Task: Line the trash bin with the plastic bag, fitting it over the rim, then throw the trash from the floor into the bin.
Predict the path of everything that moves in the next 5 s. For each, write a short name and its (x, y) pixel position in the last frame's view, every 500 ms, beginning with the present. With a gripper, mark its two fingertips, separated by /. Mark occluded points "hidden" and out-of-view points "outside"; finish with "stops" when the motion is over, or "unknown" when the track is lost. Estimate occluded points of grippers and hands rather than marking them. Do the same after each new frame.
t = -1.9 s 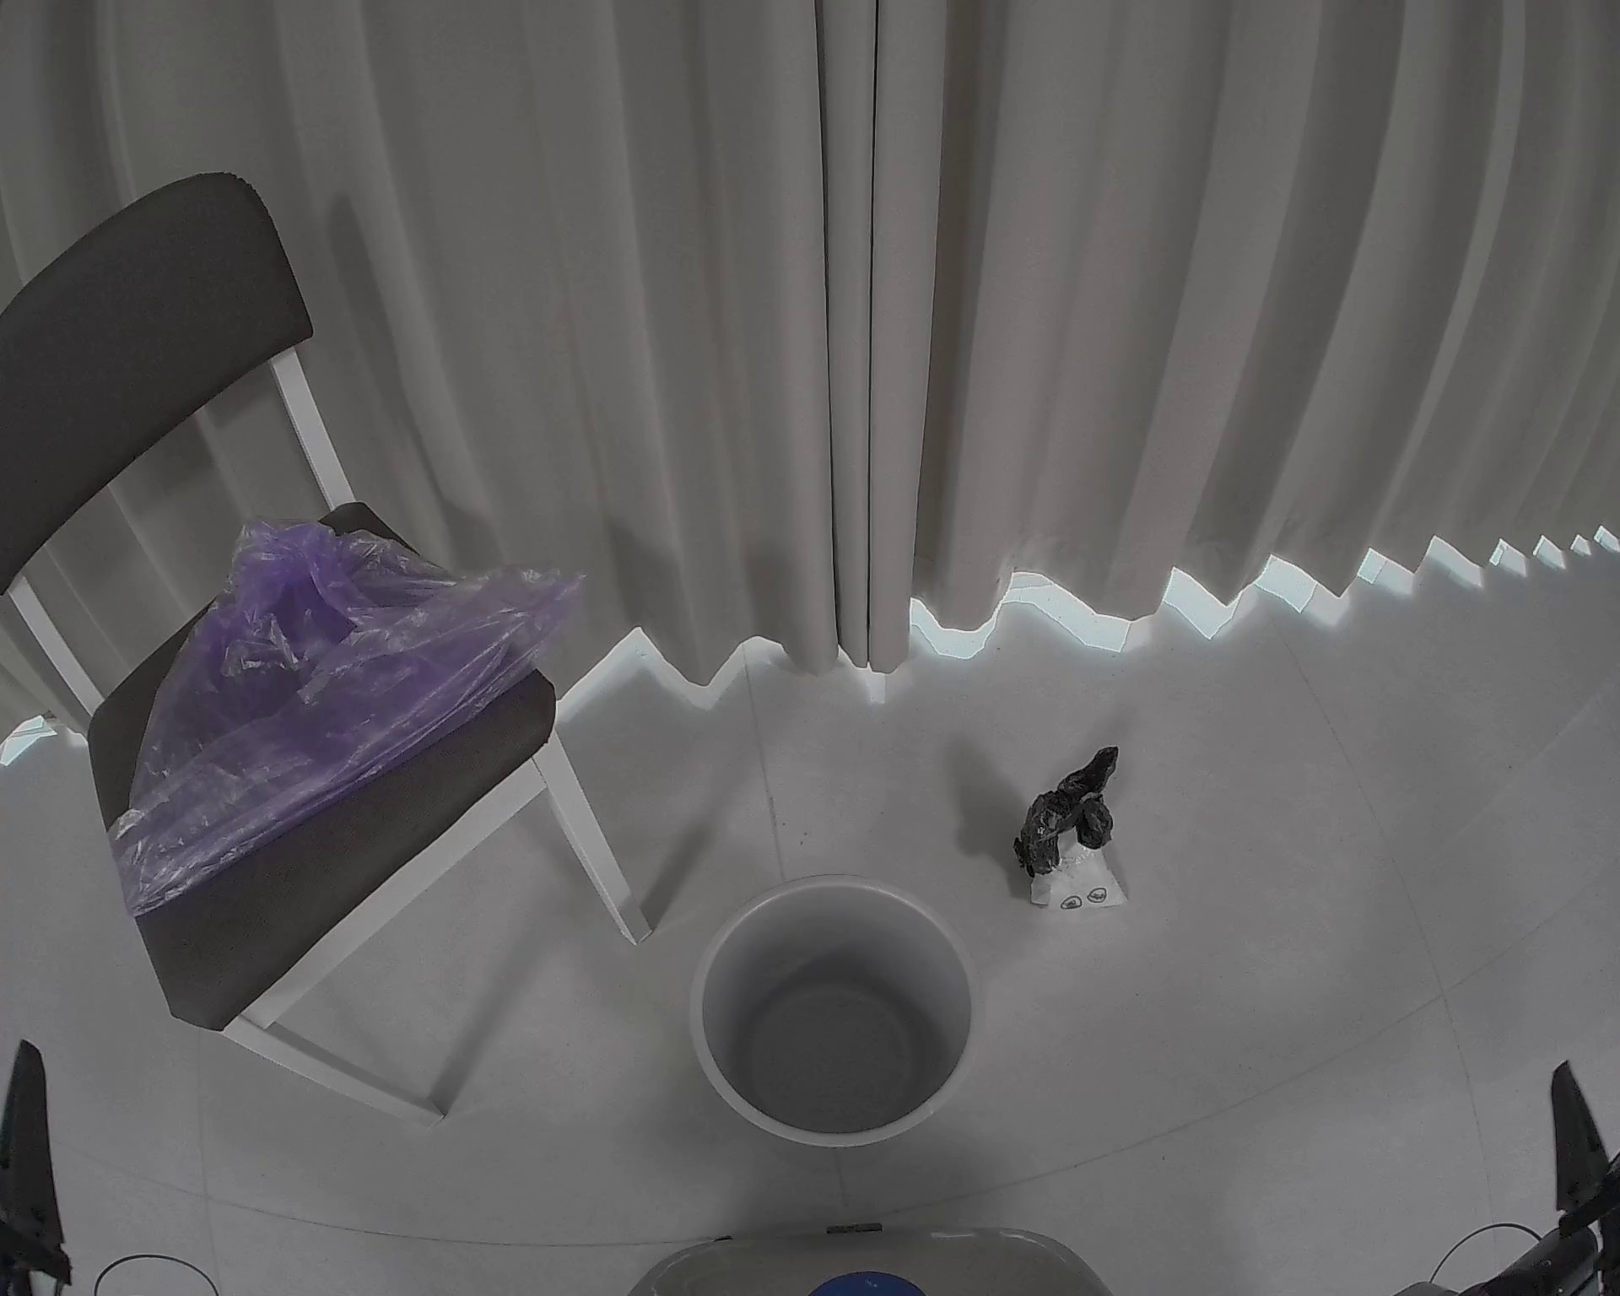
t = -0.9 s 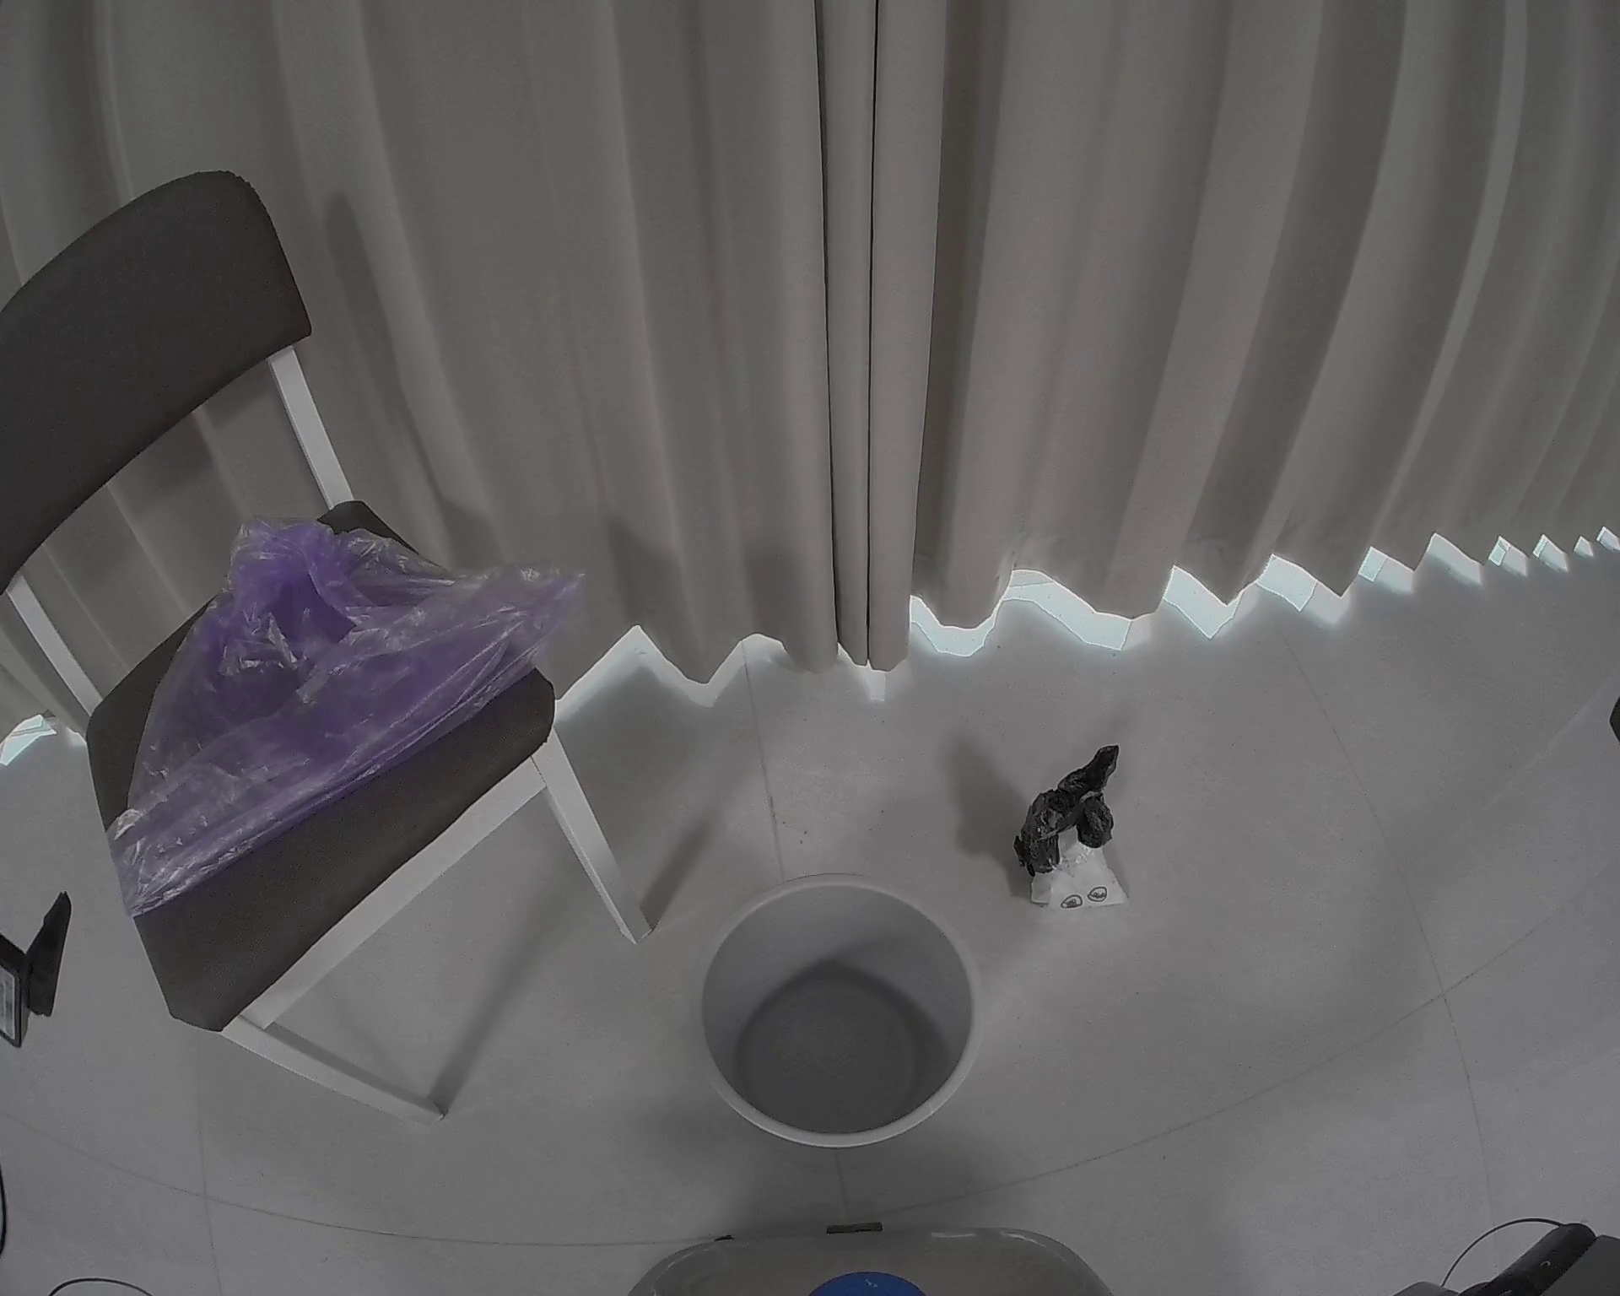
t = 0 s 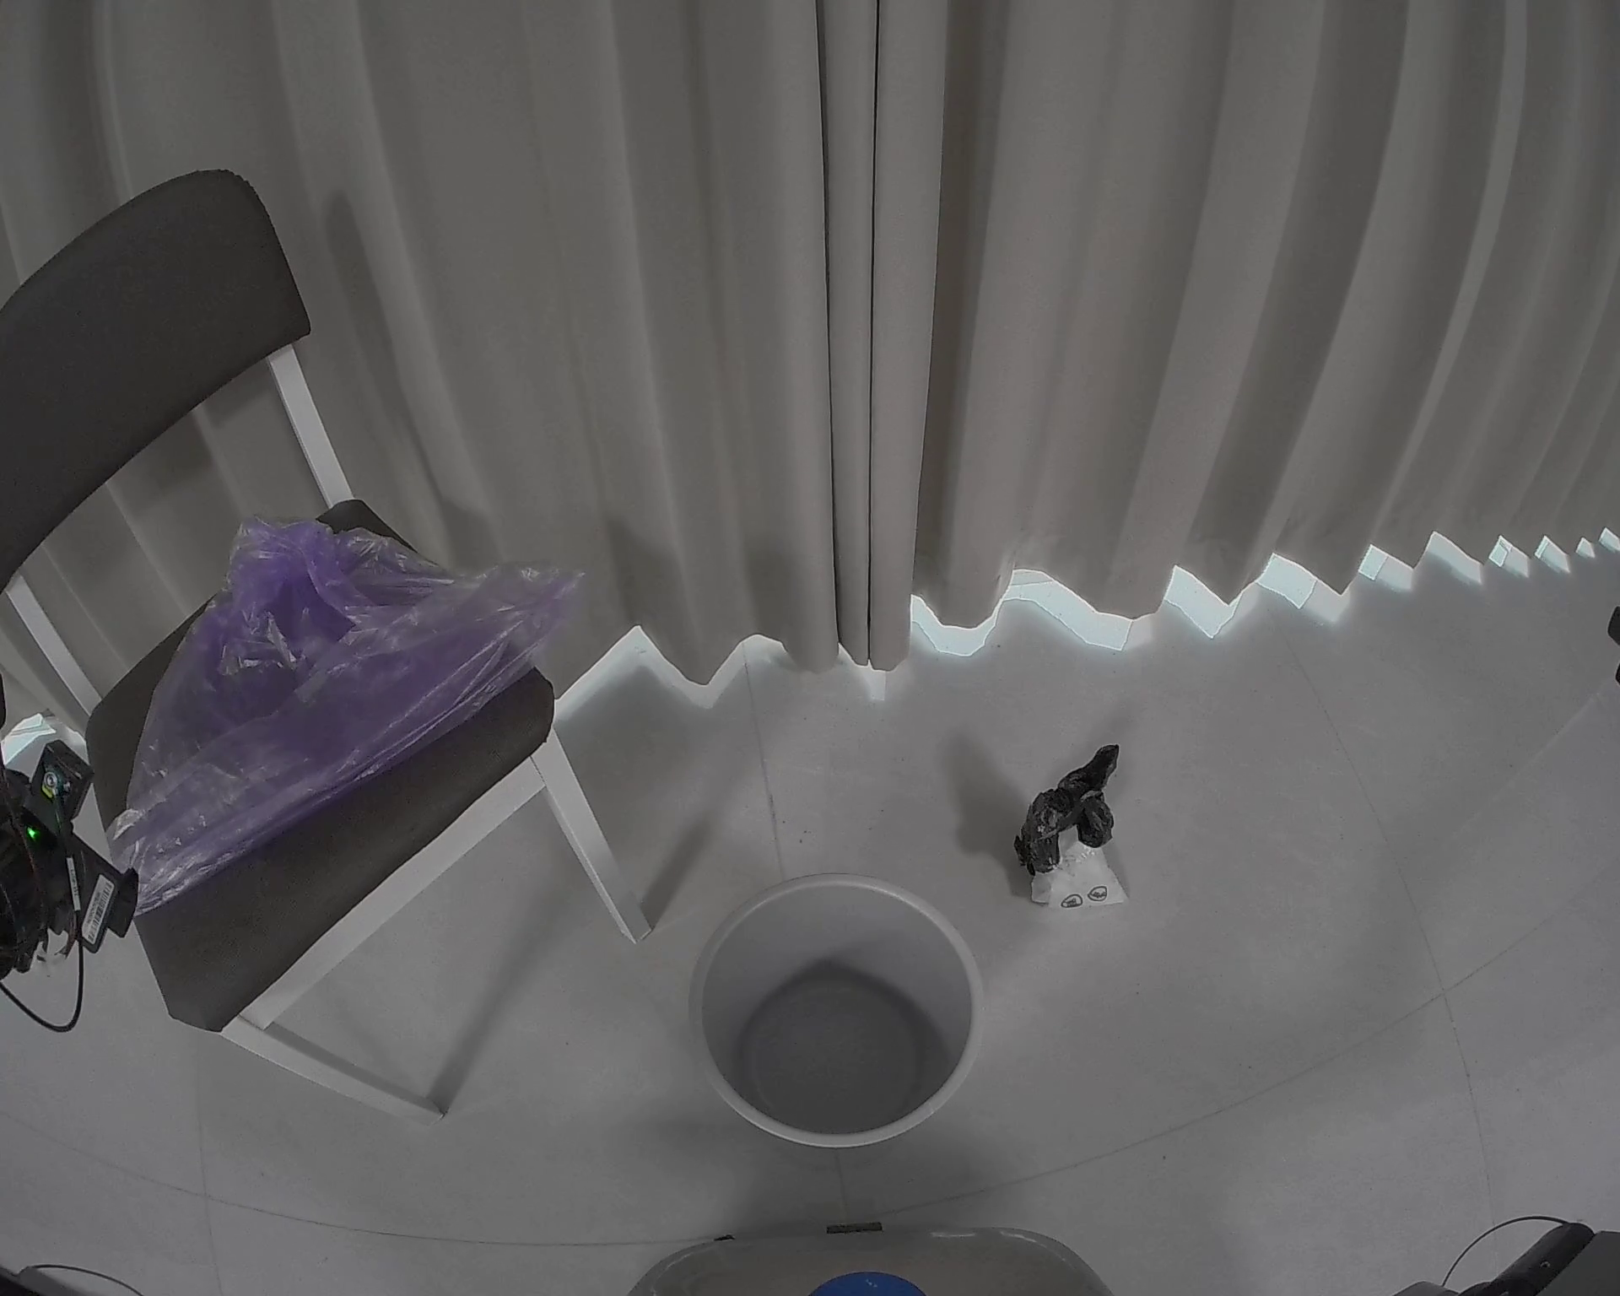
robot's left gripper: (31, 799)/(129, 889) (45, 833)/(140, 913) (60, 817)/(153, 890) (79, 837)/(173, 913) (86, 855)/(182, 933) (85, 814)/(180, 889) (70, 784)/(166, 858) (61, 767)/(159, 844) (59, 768)/(157, 847) (44, 740)/(143, 817) (32, 725)/(132, 799)

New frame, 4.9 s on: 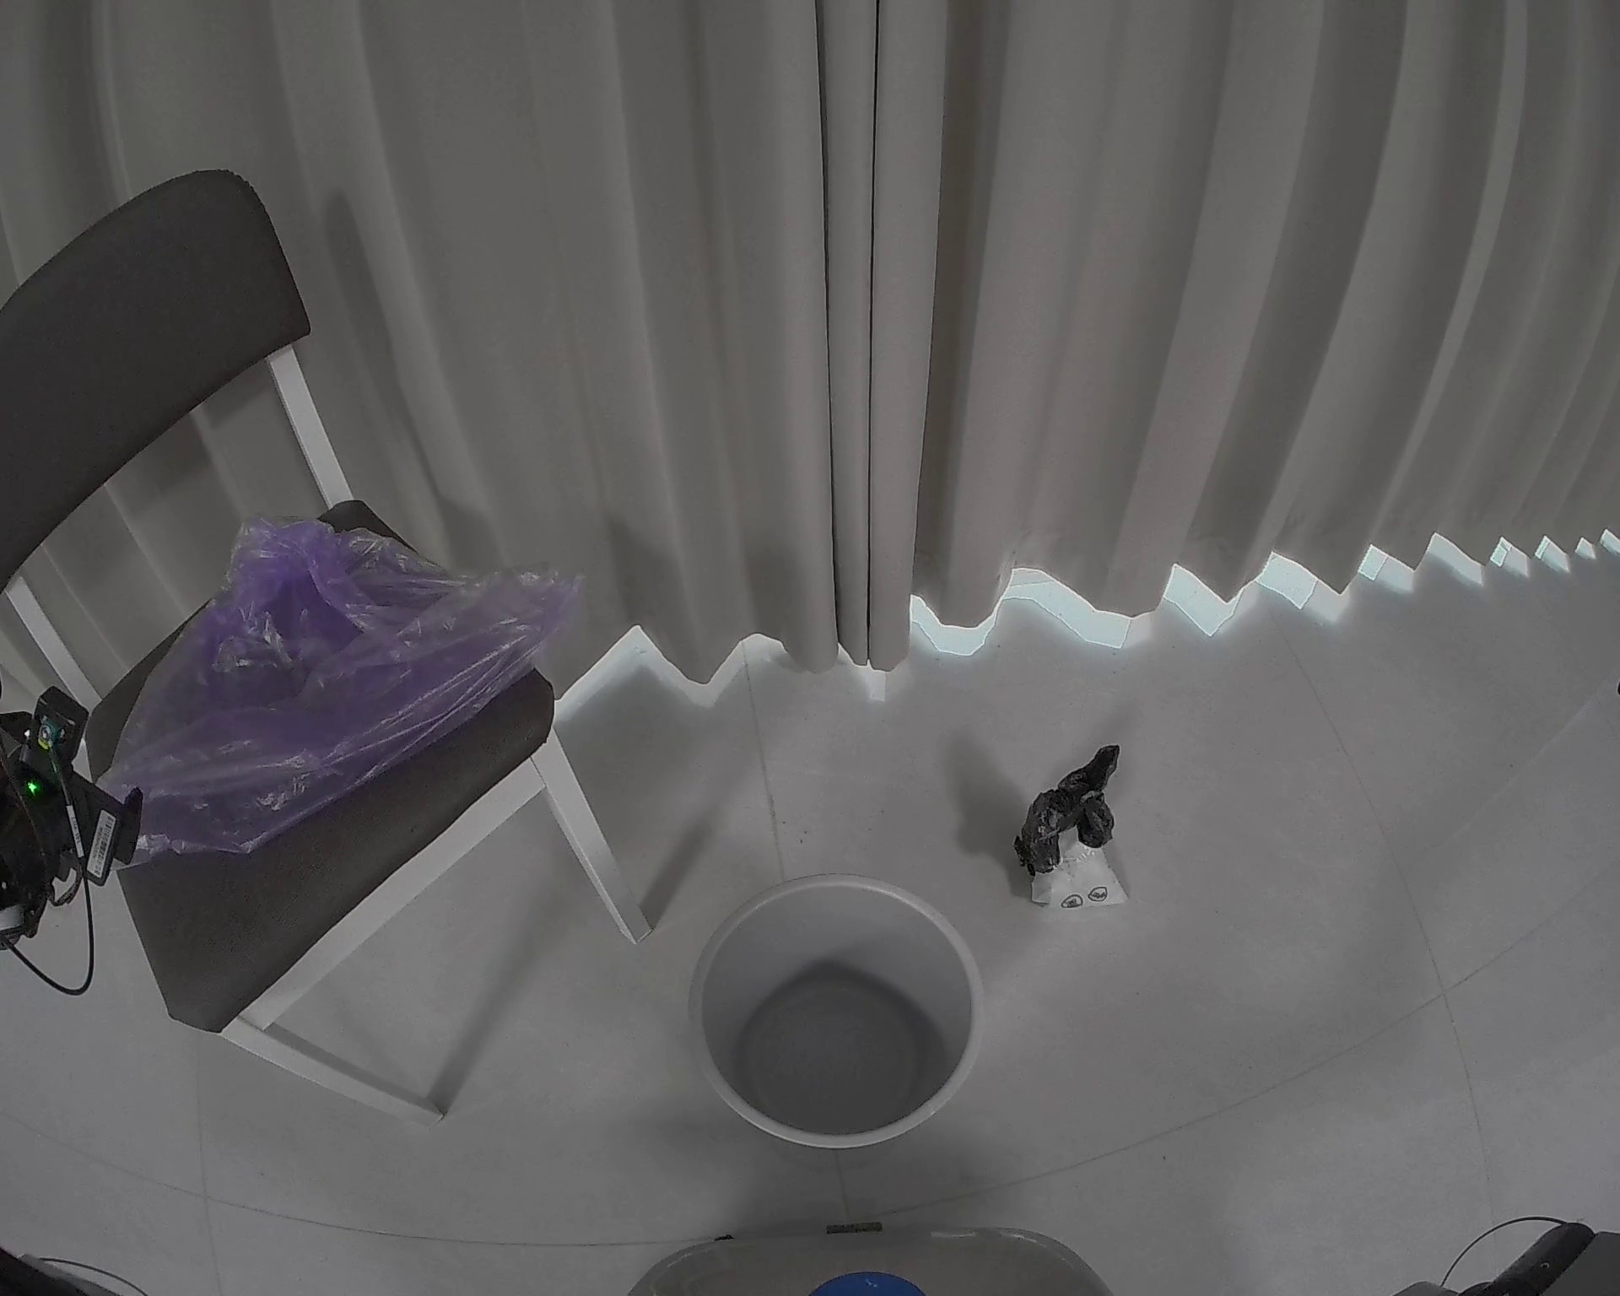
robot's left gripper: (33, 726)/(134, 800) (56, 780)/(158, 854) (78, 814)/(179, 883) (59, 792)/(157, 852) (43, 780)/(137, 844) (39, 752)/(134, 818) (83, 812)/(179, 884) (74, 808)/(169, 875) (66, 792)/(161, 859) stops

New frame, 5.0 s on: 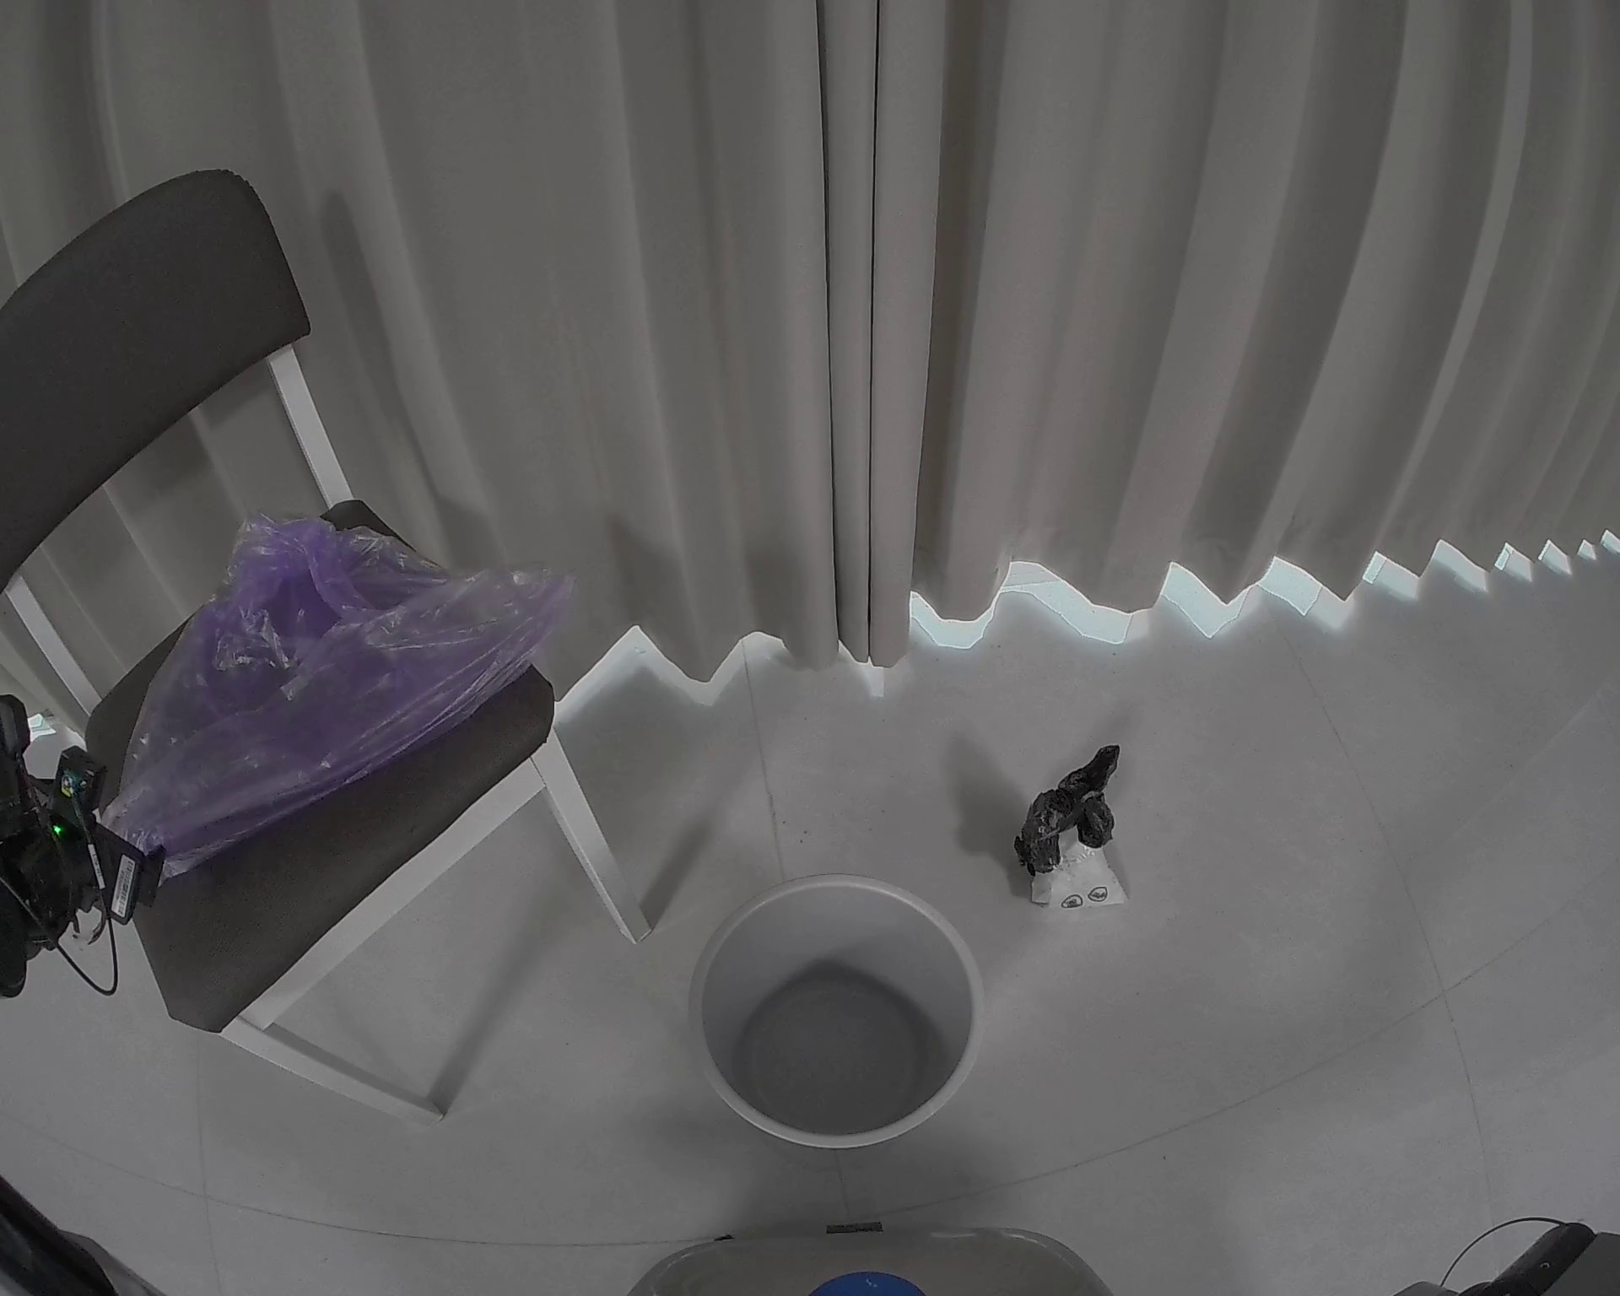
purple plastic bag: (314, 681) (314, 683) (312, 683) (309, 683) (309, 683) (308, 683) (309, 679) (323, 657) (336, 634) (360, 610) (391, 585)
robot's left gripper: (68, 797)/(161, 861) (60, 792)/(152, 852) (52, 793)/(146, 850) (37, 784)/(135, 837) (70, 812)/(106, 831) (92, 827)/(96, 829) (81, 790)/(86, 792) (128, 739)/(133, 740) (137, 577)/(143, 578) (155, 451)/(160, 450) (174, 376)/(179, 374)
robot's right gripper: outside outside outside outside outside outside (1611, 735)/(1595, 748) (1543, 733)/(1576, 712) (1462, 721)/(1520, 701) (1275, 794)/(1372, 750) (1093, 864)/(1226, 804)

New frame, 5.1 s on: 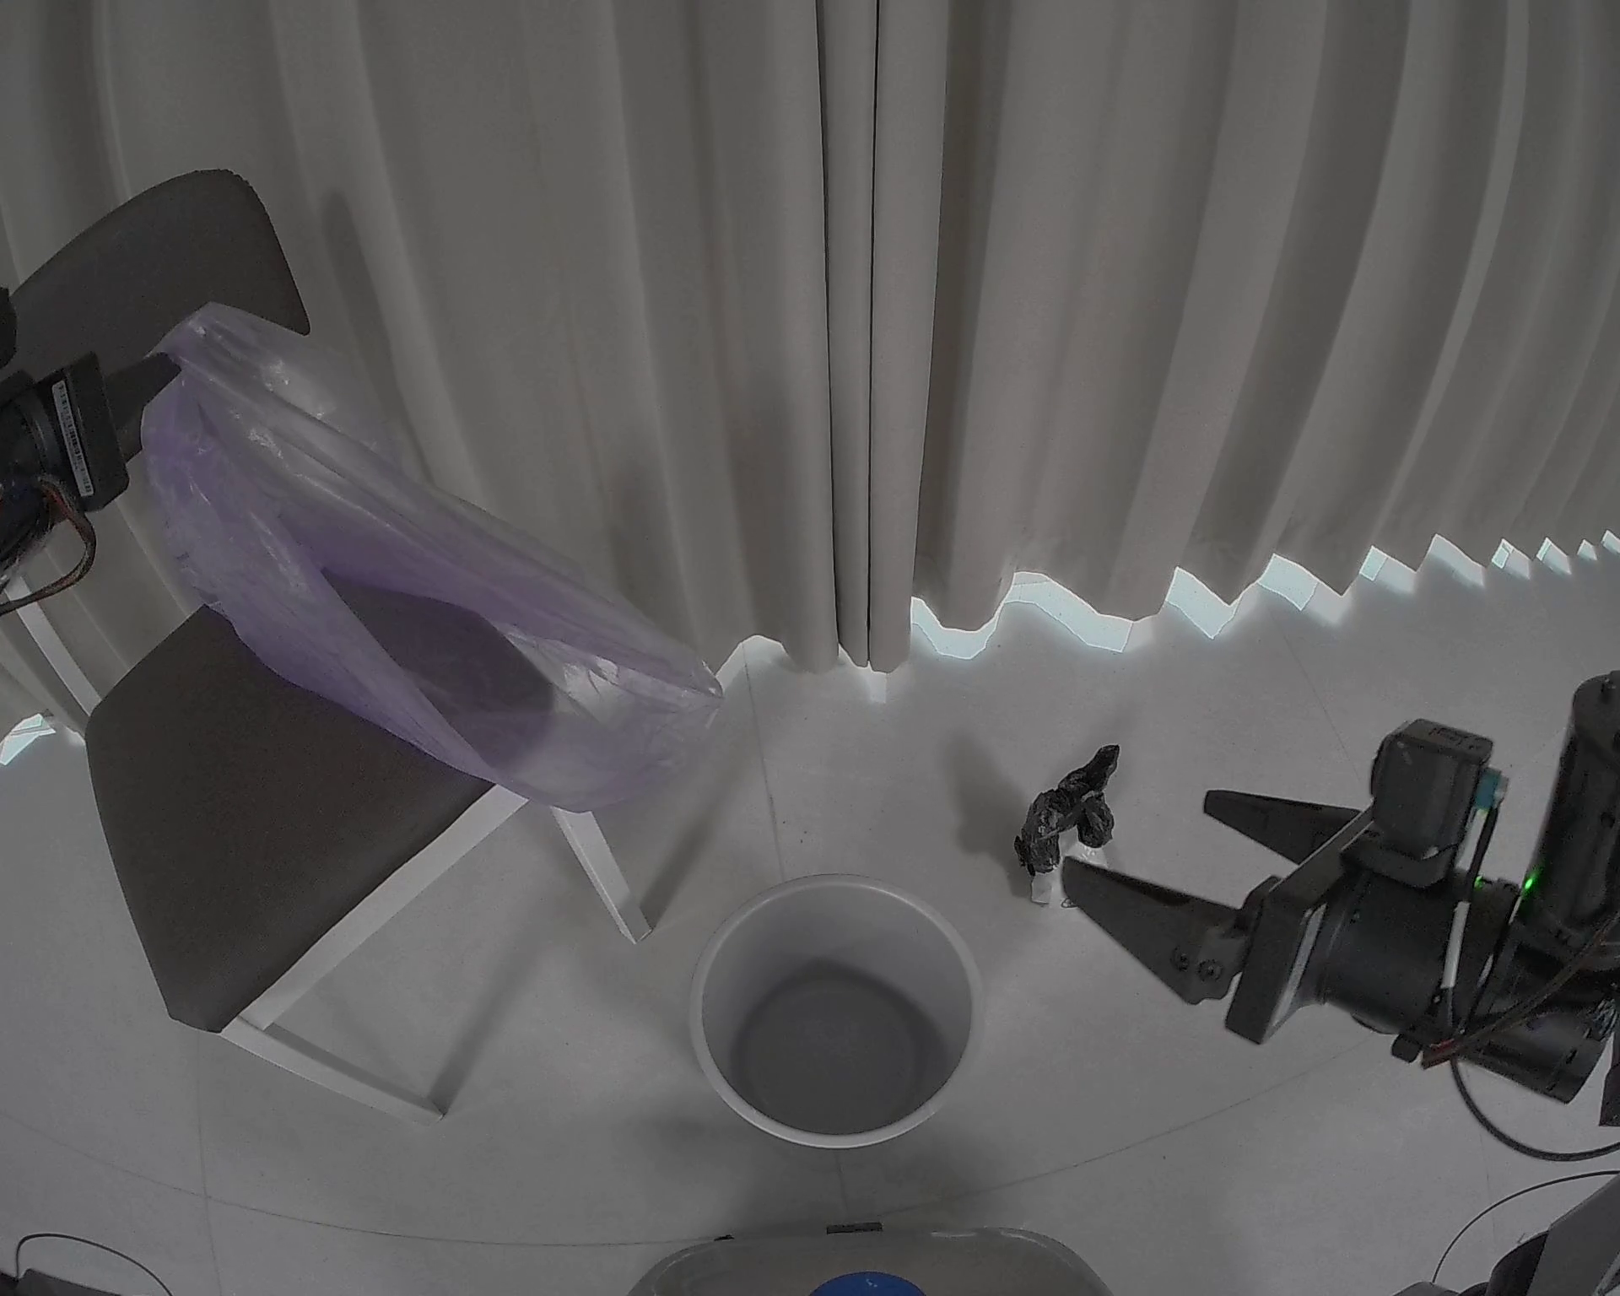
purple plastic bag: (397, 580) (398, 596) (387, 633) (380, 655) (380, 663) (380, 658) (367, 665) (346, 680) (330, 690) stops
robot's left gripper: (176, 364)/(181, 362) (157, 330)/(163, 328) (139, 303)/(144, 301) (135, 281)/(140, 278) (129, 276)/(133, 273) (120, 273)/(124, 270) stops
robot's right gripper: (1051, 892)/(1190, 825) (890, 962)/(1049, 889) (784, 974)/(945, 909) (667, 976)/(826, 919) (635, 945)/(792, 904) (662, 932)/(826, 902) (645, 932)/(816, 912) (613, 997)/(786, 975) (572, 1014)/(742, 996) (539, 1042)/(708, 1022) (551, 1061)/(720, 1037)

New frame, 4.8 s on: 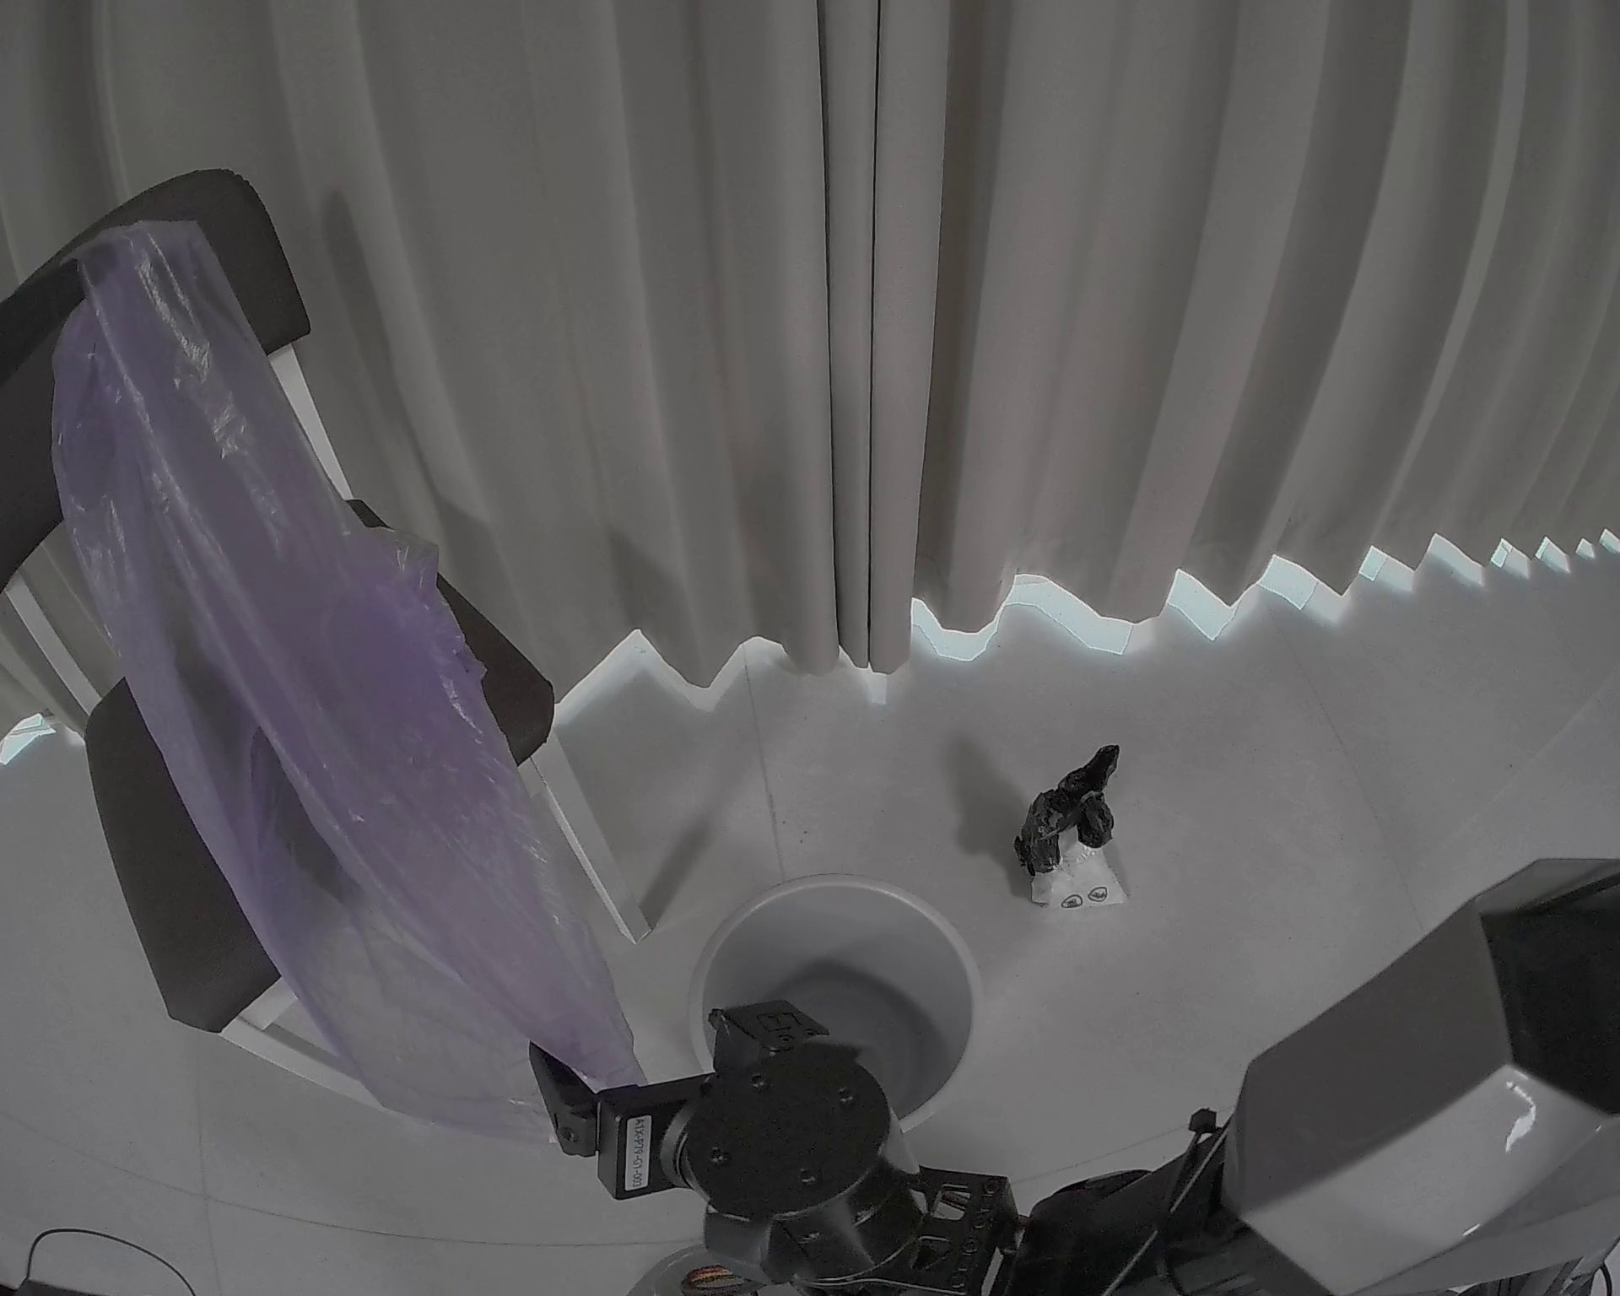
purple plastic bag: (324, 699) (324, 701) (357, 729) (448, 777) (630, 838) (769, 883) (822, 886) (852, 879) (883, 828) (895, 823) (878, 876)
robot's left gripper: (109, 269)/(113, 266) (105, 268)/(109, 264) (99, 300)/(103, 298) (169, 367)/(174, 366) (338, 450)/(345, 451) (502, 524)/(510, 526) (531, 546)/(539, 548) (658, 563)/(666, 562) (704, 586)/(712, 585) (702, 604)/(710, 604) (681, 675)/(688, 675)
robot's right gripper: (546, 1051)/(715, 1029) (605, 1057)/(668, 1047) (659, 1040)/(667, 1039) (799, 964)/(807, 962) (1011, 976)/(1019, 974) (1151, 975)/(1158, 974) (1156, 957)/(1163, 955) (1153, 858)/(1159, 858) (1139, 769)/(1145, 769) (1132, 765)/(1138, 765) (1122, 848)/(1127, 848)

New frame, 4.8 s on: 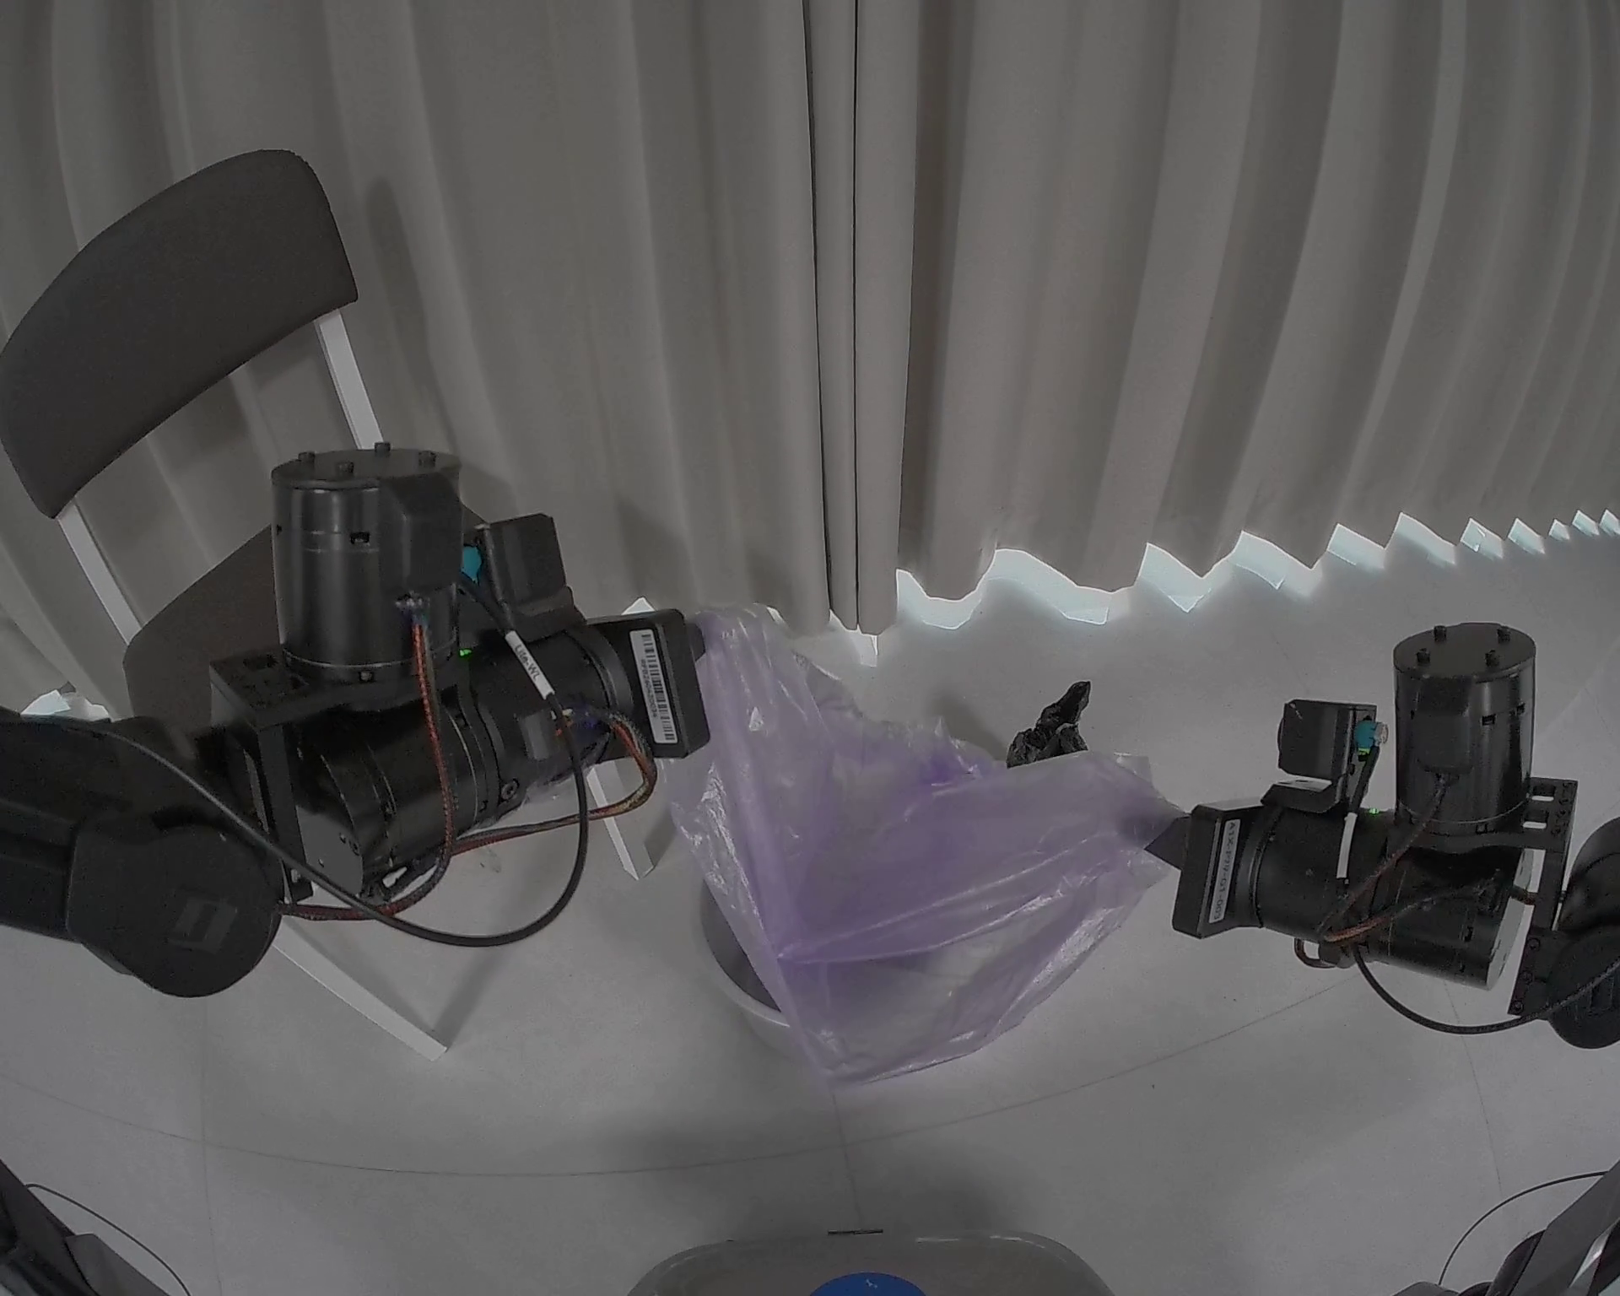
purple plastic bag: (891, 856) (858, 906) (848, 904) (861, 924) (862, 947) (864, 969) (868, 986) (882, 980) (896, 973) (873, 969) (878, 957)
robot's left gripper: (699, 649)/(707, 648) (653, 689)/(660, 689) (668, 706)/(675, 706) (707, 741)/(714, 741) (740, 718)/(748, 719) (745, 798)/(752, 799) (685, 810)/(692, 810) (714, 789)/(721, 789) (785, 792)/(791, 791) (720, 813)/(726, 812) (695, 836)/(700, 835)
robot's right gripper: (1125, 830)/(1130, 829) (1091, 825)/(1096, 825) (1052, 855)/(1057, 855) (1065, 907)/(1070, 907) (1084, 930)/(1089, 930) (1082, 930)/(1088, 930) (1028, 933)/(1033, 932) (1048, 915)/(1052, 916) (1101, 936)/(1106, 937) (1045, 887)/(1050, 887) (1077, 850)/(1081, 851)

